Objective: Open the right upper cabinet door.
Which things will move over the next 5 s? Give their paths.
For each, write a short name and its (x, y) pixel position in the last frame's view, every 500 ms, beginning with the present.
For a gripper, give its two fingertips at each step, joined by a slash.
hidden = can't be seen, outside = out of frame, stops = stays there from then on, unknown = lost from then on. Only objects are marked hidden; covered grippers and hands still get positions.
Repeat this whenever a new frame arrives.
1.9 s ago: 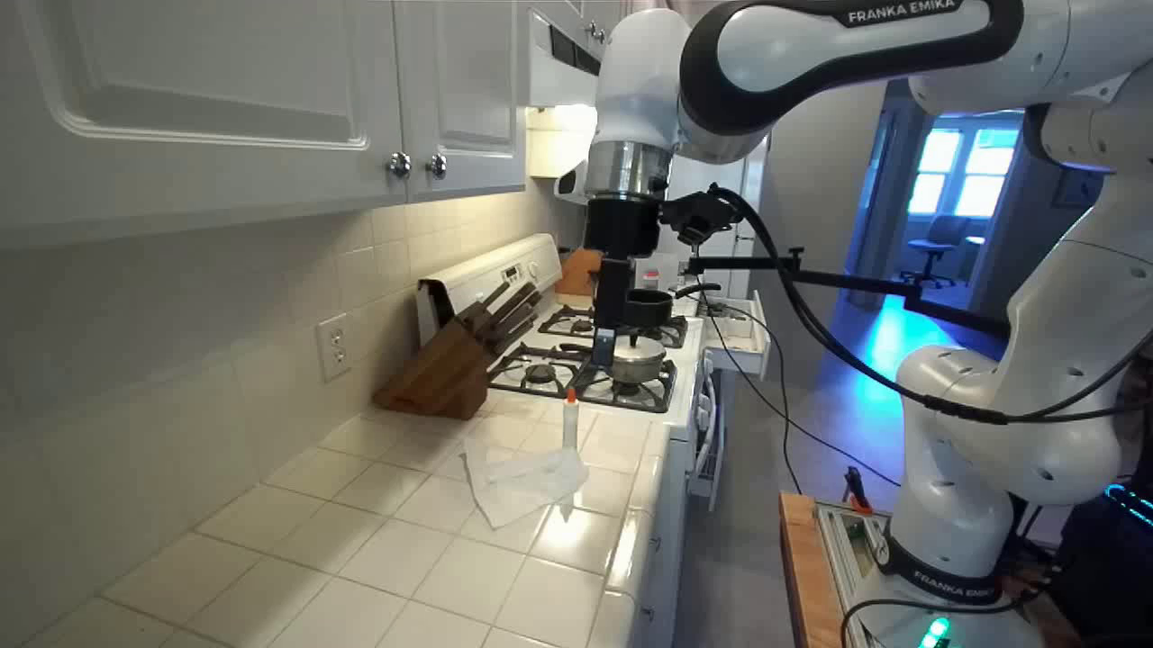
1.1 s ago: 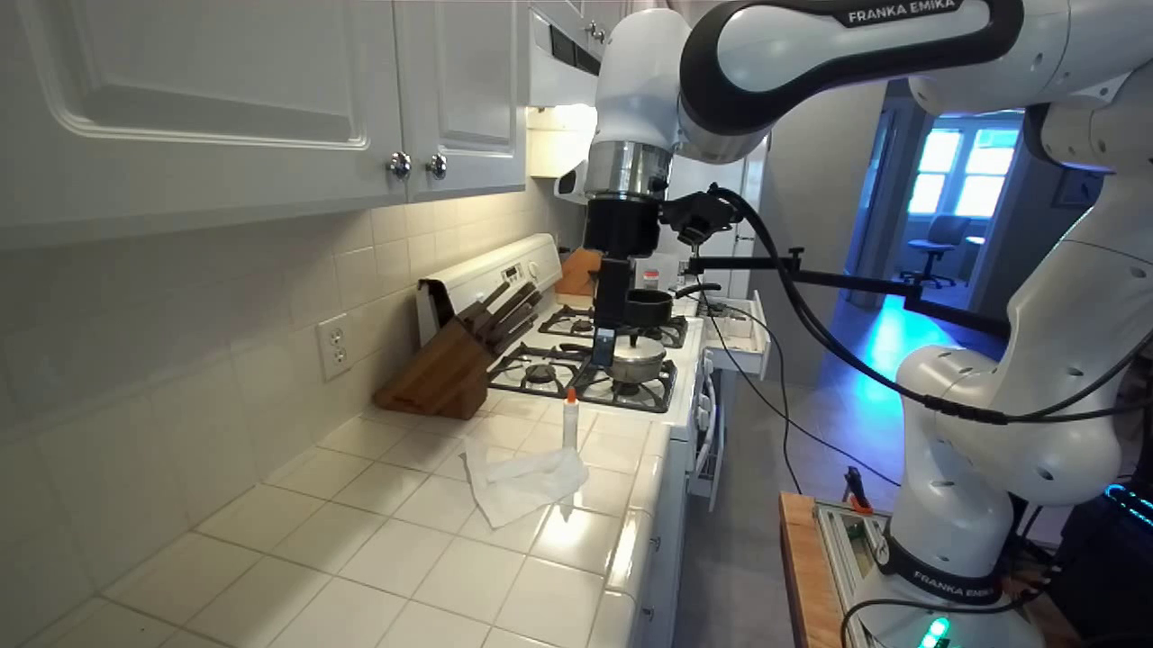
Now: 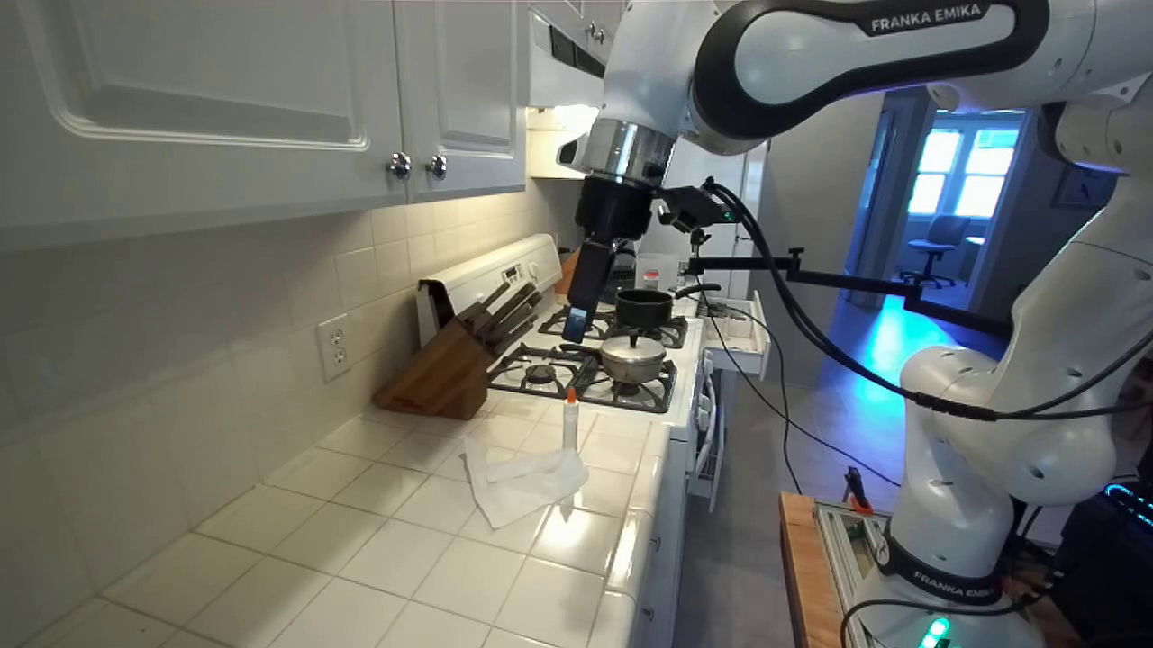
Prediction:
gripper: (583, 323)/(571, 339) (564, 271)/(545, 290) (553, 220)/(531, 234) (531, 191)/(506, 201) (499, 179)/(473, 189) (483, 172)/(458, 180) (473, 171)/(456, 177) (465, 160)/(439, 171) (452, 173)/(436, 181) (449, 175)/(439, 179) (476, 176)/(468, 181)

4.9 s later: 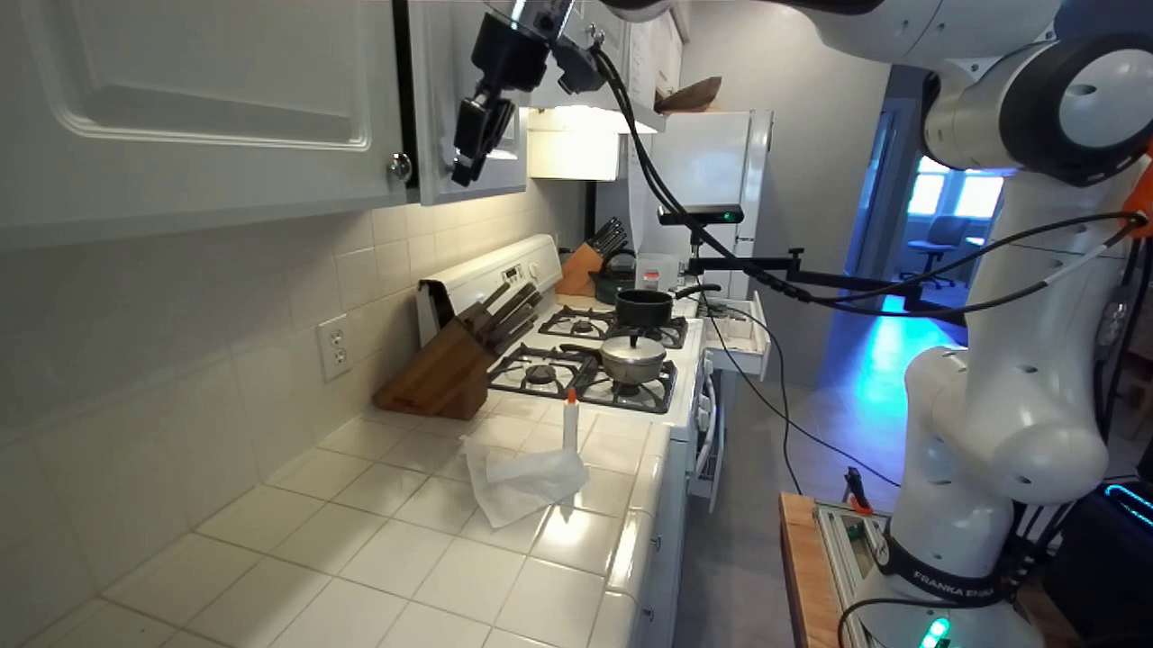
gripper: (471, 176)/(462, 180) (508, 186)/(501, 191) (564, 214)/(558, 221) (560, 204)/(550, 217) (527, 172)/(512, 188) (490, 158)/(471, 172) (461, 166)/(442, 178) (442, 171)/(432, 177) (443, 171)/(435, 176) (466, 172)/(458, 177) (489, 173)/(482, 178)

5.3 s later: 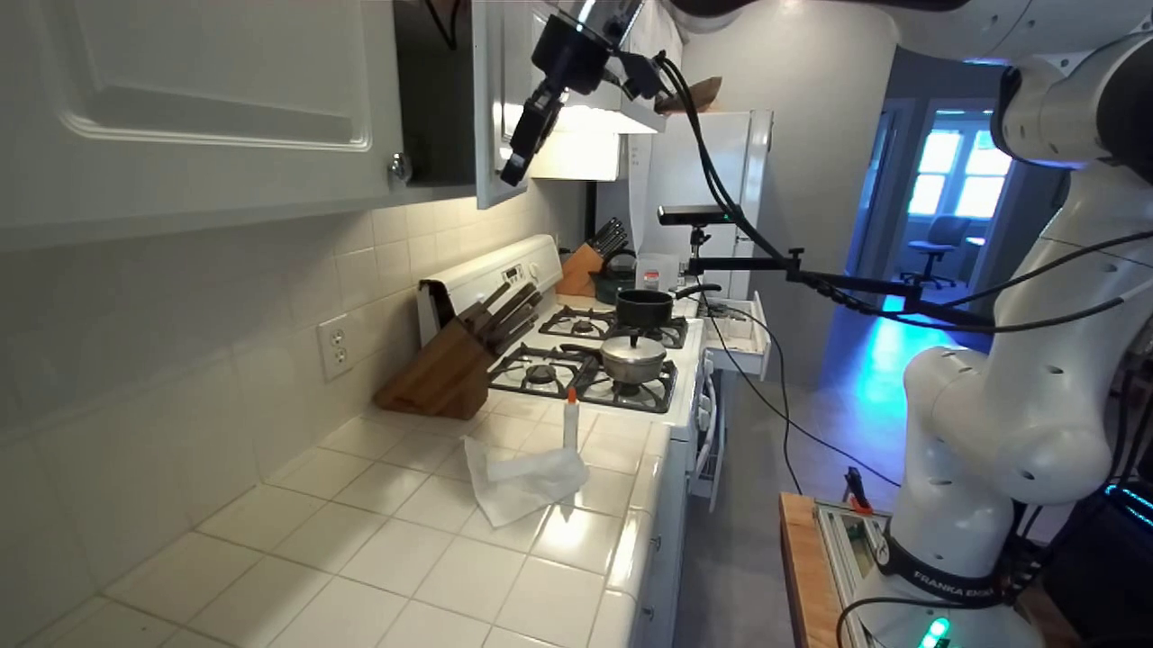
white cabinet door with silver knob: (501, 99) (530, 101) (550, 101) (574, 101) (585, 101) (595, 101) (604, 100) (608, 99) (611, 99) stops
gripper: (514, 175)/(508, 180) (555, 178)/(551, 182) (592, 180)/(588, 184) (627, 183)/(623, 185) (647, 184)/(643, 186) (665, 184)/(660, 186) (684, 184)/(680, 185) (690, 184)/(686, 184) (700, 185)/(696, 185) (712, 184)/(707, 184) (692, 165)/(685, 165)

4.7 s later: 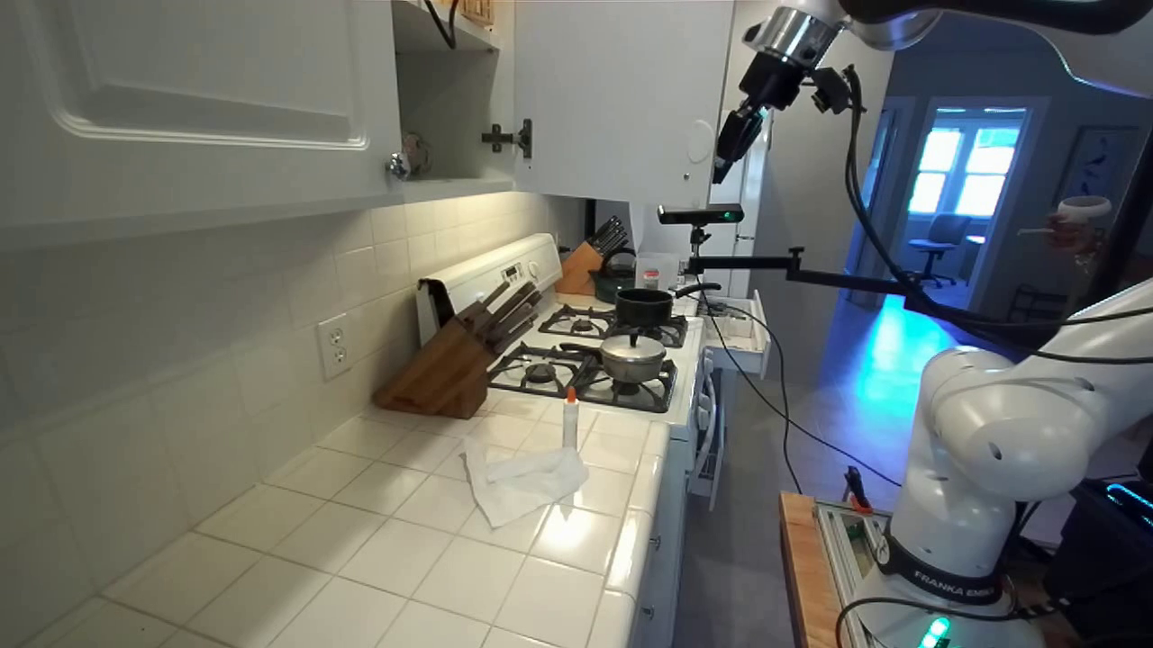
gripper: (714, 181)/(709, 181) (684, 162)/(677, 162) (685, 154)/(677, 153) (696, 156)/(686, 155) (719, 165)/(708, 163) (742, 166)/(729, 163) (737, 166)/(725, 165) (727, 168)/(716, 167) (711, 172)/(703, 171) (680, 177)/(676, 177) (666, 166)/(663, 167)

